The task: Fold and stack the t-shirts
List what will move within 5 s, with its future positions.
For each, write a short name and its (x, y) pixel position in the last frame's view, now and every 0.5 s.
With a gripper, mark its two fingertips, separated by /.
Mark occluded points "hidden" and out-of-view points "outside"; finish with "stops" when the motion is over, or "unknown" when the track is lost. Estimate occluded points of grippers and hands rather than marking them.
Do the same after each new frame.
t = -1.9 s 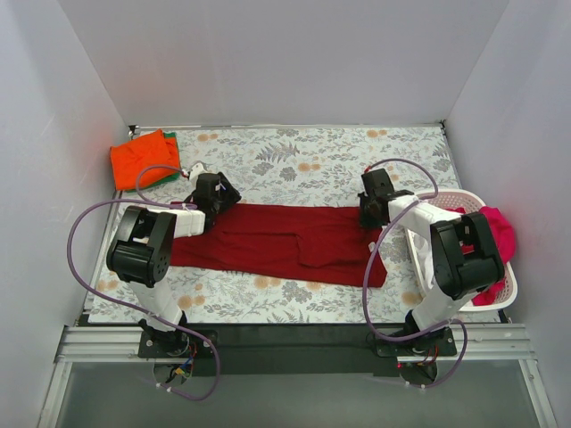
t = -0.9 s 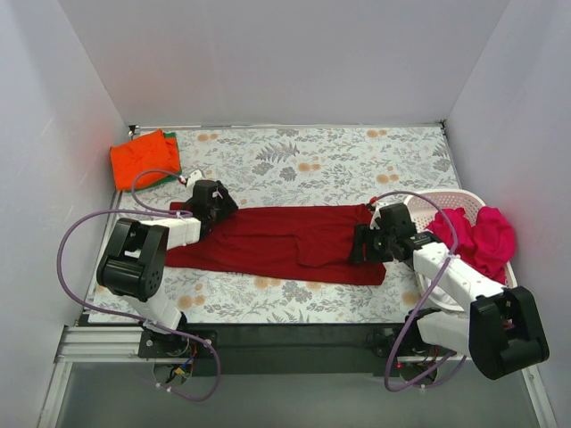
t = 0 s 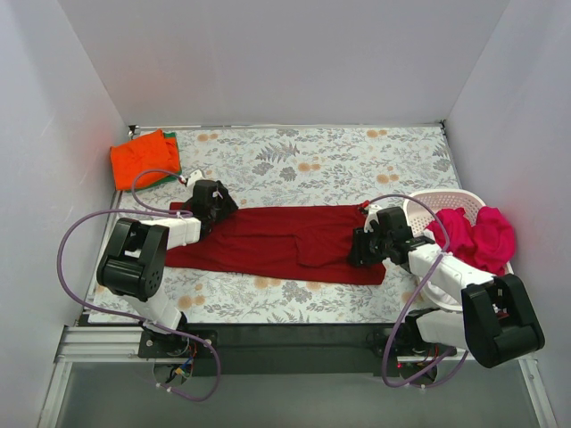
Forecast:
robot's left gripper: (217, 212)/(233, 203) (218, 211)/(233, 202) (218, 210)/(234, 201) (220, 209)/(235, 199) (221, 207)/(236, 197) (221, 205)/(236, 196) (230, 214)/(246, 205) (224, 224)/(240, 213) (221, 237)/(237, 226) (221, 232)/(238, 222) (249, 250)/(269, 247)
robot's right gripper: (347, 259)/(355, 257) (350, 253)/(353, 252) (347, 271)/(349, 271) (347, 273)/(349, 272) (348, 272)/(351, 272) (355, 257)/(372, 256) (344, 245)/(355, 245) (341, 226)/(352, 226) (335, 181)/(346, 180) (335, 157)/(352, 153) (330, 208)/(345, 205)

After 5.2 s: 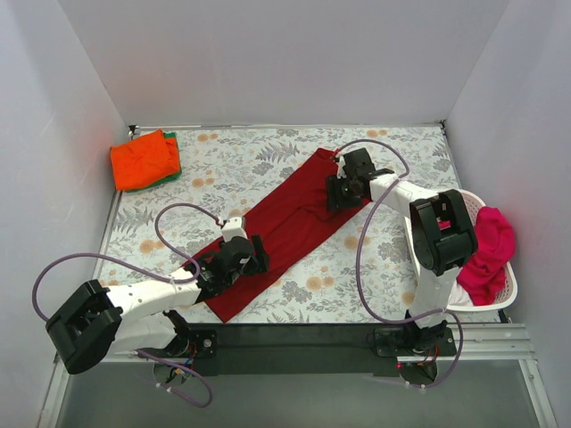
dark red t-shirt: (284, 232) (287, 233) (290, 234) (292, 235) (292, 235) (292, 235) (293, 226) (295, 218) stops
robot's left gripper: (248, 259)/(268, 257) (262, 273)/(281, 271) (297, 279)/(316, 279) (314, 256)/(336, 259) (274, 221)/(295, 218) (270, 229)/(290, 225) (273, 223)/(291, 218) (274, 210)/(292, 205) (257, 208)/(277, 204) (241, 276)/(261, 270) (246, 299)/(263, 294)
robot's right gripper: (328, 209)/(341, 207) (321, 195)/(335, 193) (305, 173)/(318, 170) (303, 171)/(316, 167) (317, 187)/(333, 183) (312, 214)/(327, 211) (304, 203)/(319, 200) (305, 191)/(319, 188) (318, 221)/(335, 216) (322, 270)/(339, 265) (318, 293)/(334, 289)

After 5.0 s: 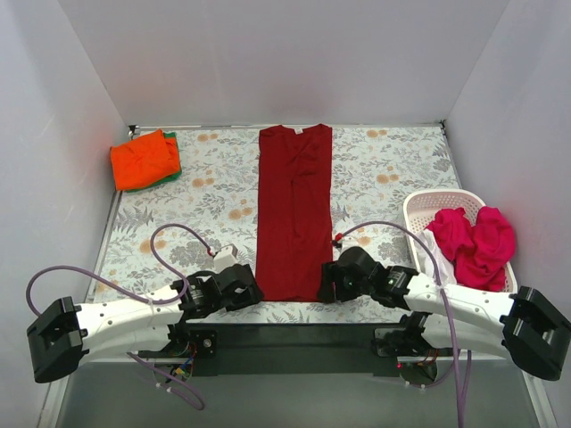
dark red t-shirt: (295, 214) (295, 214) (295, 214) (294, 216) (297, 221) (298, 205) (297, 195) (297, 188) stops
robot's left gripper: (247, 299)/(263, 294) (248, 298)/(259, 294) (252, 296)/(260, 293) (257, 297)/(260, 296) (266, 303)/(269, 303) (280, 256)/(283, 256) (270, 216)/(273, 215) (269, 192)/(272, 191) (265, 183)/(268, 182) (248, 180)/(268, 173) (238, 198)/(259, 189)
robot's right gripper: (317, 294)/(334, 290) (314, 294)/(331, 291) (315, 294)/(331, 291) (324, 297)/(326, 296) (326, 305)/(328, 304) (331, 264)/(333, 263) (327, 216)/(329, 215) (326, 193)/(329, 193) (323, 181)/(325, 180) (318, 179)/(334, 175) (329, 195)/(351, 190)

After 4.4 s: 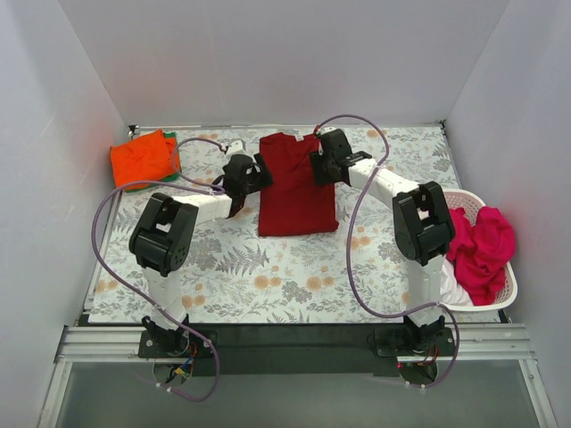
dark red t-shirt: (297, 185) (297, 185) (297, 185) (297, 185) (297, 185) (297, 185) (298, 185) (298, 186) (298, 186) (298, 191) (300, 215)
robot's left gripper: (250, 181)/(269, 174) (238, 192)/(260, 183) (236, 227)/(257, 217) (242, 225)/(261, 216) (251, 226)/(268, 219) (256, 227)/(272, 221) (263, 228)/(277, 223) (270, 231)/(273, 230) (270, 231)/(273, 230) (269, 232)/(273, 230) (267, 257)/(271, 257)
robot's right gripper: (318, 180)/(332, 176) (329, 189)/(351, 185) (327, 226)/(345, 224) (327, 221)/(343, 219) (333, 226)/(336, 226) (333, 229)/(335, 228) (333, 229)/(336, 228) (330, 230)/(341, 229) (328, 228)/(346, 228) (329, 228)/(333, 228) (335, 252)/(337, 252)

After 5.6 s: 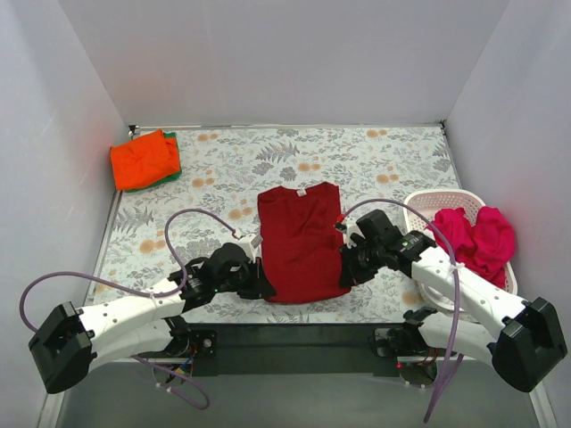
dark red t-shirt: (302, 244) (303, 261) (301, 253) (301, 252) (302, 248) (303, 241) (302, 237) stops
robot's left gripper: (274, 292)/(277, 292) (278, 294)/(280, 295) (274, 270)/(277, 270) (274, 253)/(277, 252) (268, 237)/(272, 237) (270, 230)/(273, 230) (247, 223)/(271, 213) (242, 228)/(267, 218) (251, 251)/(274, 240) (264, 251)/(283, 239) (278, 245)/(296, 235)
robot's right gripper: (339, 284)/(341, 284) (339, 289)/(341, 287) (334, 265)/(335, 263) (329, 245)/(332, 244) (327, 230)/(329, 229) (328, 225)/(330, 225) (320, 208)/(339, 204) (322, 204)/(344, 198) (318, 232)/(337, 227) (319, 238)/(337, 235) (311, 237)/(327, 233)

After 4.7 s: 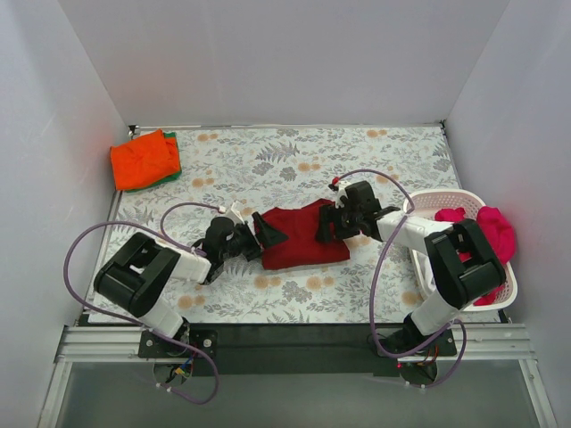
dark red t-shirt: (302, 236) (300, 233) (298, 229) (281, 211) (250, 178) (219, 153) (181, 137) (157, 136) (148, 140) (149, 149) (149, 152)
robot's left gripper: (270, 248)/(288, 237) (283, 243)/(298, 235) (291, 241)/(294, 240) (260, 214)/(264, 213) (233, 174)/(237, 174) (205, 144)/(210, 144) (167, 129)/(172, 129) (141, 131)/(146, 130) (128, 140)/(132, 139) (128, 159)/(136, 156) (112, 160)/(138, 149)
robot's right gripper: (316, 238)/(333, 234) (309, 237)/(325, 233) (308, 238)/(324, 233) (318, 235)/(338, 230) (327, 212)/(349, 208) (331, 212)/(350, 208) (329, 213)/(347, 209) (327, 214)/(345, 210) stops

